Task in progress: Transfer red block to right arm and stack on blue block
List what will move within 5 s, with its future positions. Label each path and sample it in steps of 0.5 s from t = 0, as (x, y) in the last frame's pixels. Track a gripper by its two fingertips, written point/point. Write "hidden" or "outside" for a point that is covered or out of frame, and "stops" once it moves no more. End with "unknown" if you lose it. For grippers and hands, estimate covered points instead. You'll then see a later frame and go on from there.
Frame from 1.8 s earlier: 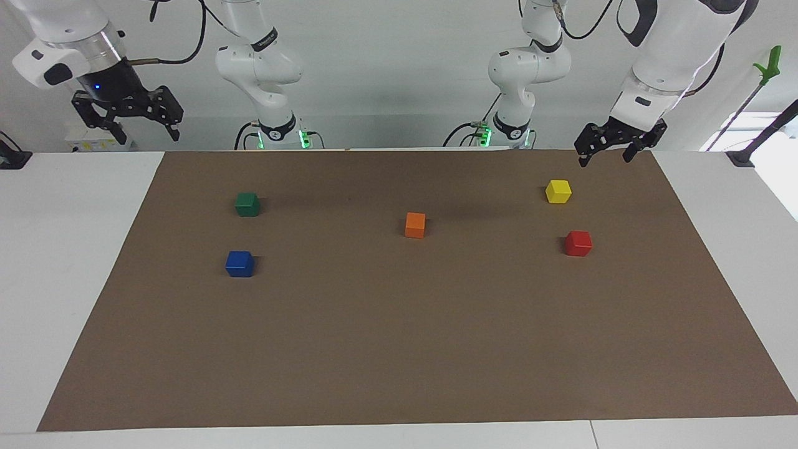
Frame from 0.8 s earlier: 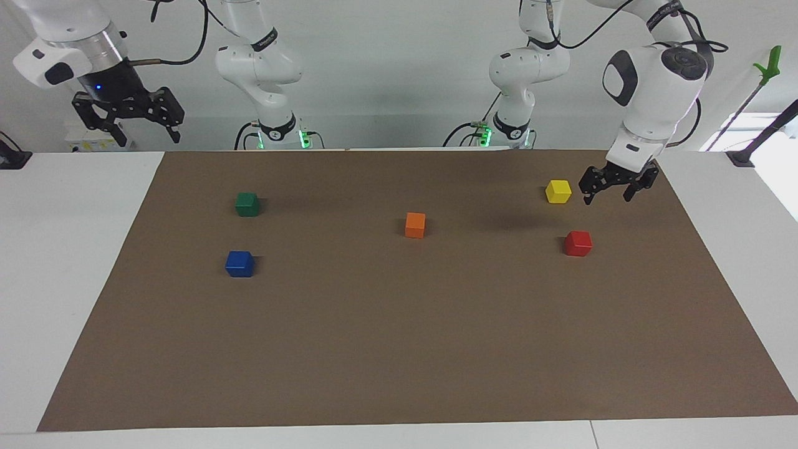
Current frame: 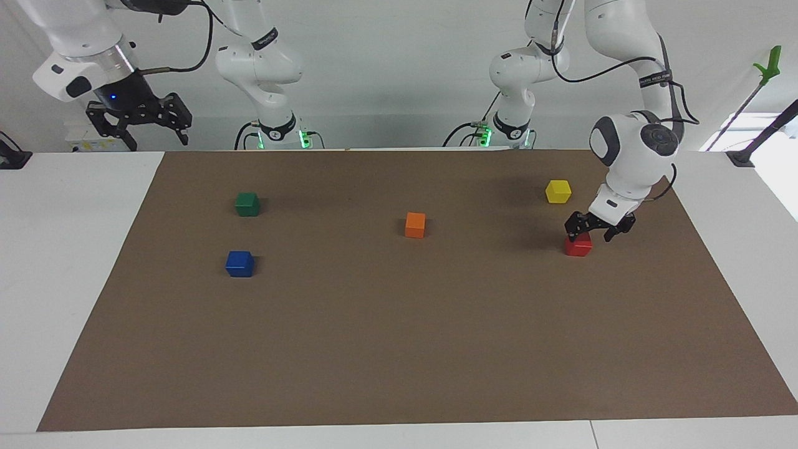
red block: (577, 243) (578, 243) (580, 230) (550, 164) (473, 104) (427, 99) (409, 102) stops
robot's left gripper: (573, 240)/(606, 239) (565, 245)/(597, 244) (567, 239)/(585, 238) (547, 166)/(564, 161) (448, 102)/(462, 93) (414, 115)/(410, 100) (398, 113)/(395, 97) stops
robot's right gripper: (137, 147)/(185, 142) (176, 158)/(212, 144) (211, 160)/(229, 133) (238, 145)/(233, 112) (257, 146)/(232, 115) (294, 138)/(261, 110) (338, 130)/(303, 104) (379, 131)/(346, 108) (405, 129)/(373, 106) (423, 121)/(391, 97) (431, 117)/(400, 94)

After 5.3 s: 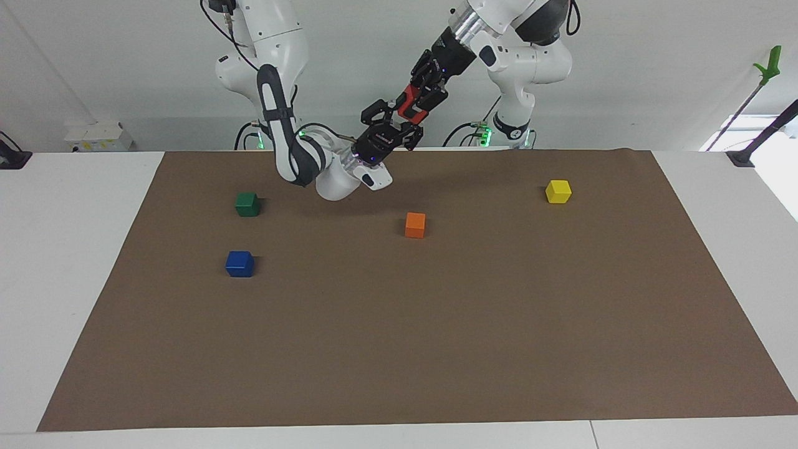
red block: (413, 104) (413, 104) (413, 104) (414, 103) (405, 105) (361, 96) (352, 103) (316, 96) (284, 123) (237, 150) (222, 185)
robot's left gripper: (405, 116)/(402, 100) (405, 115)/(402, 100) (406, 115)/(403, 97) (458, 115)/(446, 91) (543, 143)/(540, 126) (576, 168)/(601, 153) (607, 178)/(650, 170) (600, 196)/(641, 191) (591, 203)/(630, 200) (602, 192)/(642, 191) (587, 169)/(629, 170)
robot's right gripper: (427, 109)/(406, 95) (426, 107)/(407, 94) (427, 107)/(408, 94) (428, 106)/(408, 93) (408, 114)/(388, 100) (372, 103)/(354, 84) (355, 109)/(348, 87) (320, 106)/(326, 84) (281, 138)/(299, 125) (227, 154)/(251, 150) (213, 189)/(236, 191)

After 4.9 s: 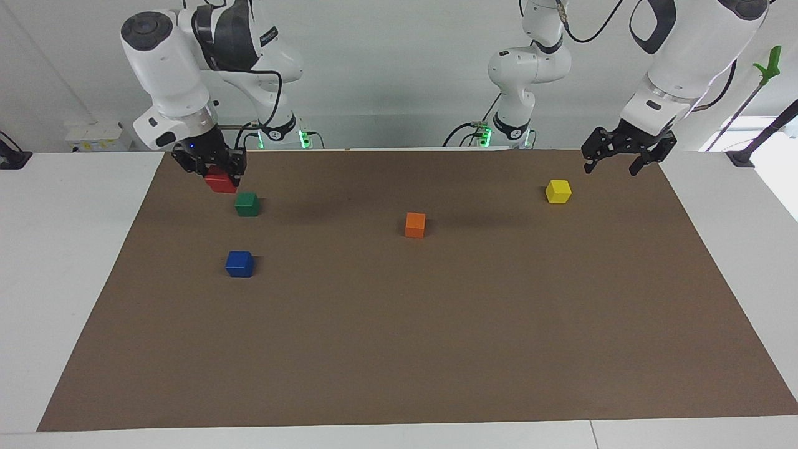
red block: (221, 178) (231, 228) (229, 247) (228, 249) (229, 256) stops
robot's right gripper: (212, 182)/(236, 184) (222, 233)/(244, 235) (219, 252)/(241, 254) (222, 260)/(243, 262) (222, 260)/(243, 262) (219, 259)/(242, 262) (212, 256)/(248, 260) (190, 239)/(231, 240) (172, 192)/(217, 192) (157, 159)/(203, 158) (148, 152)/(195, 151)

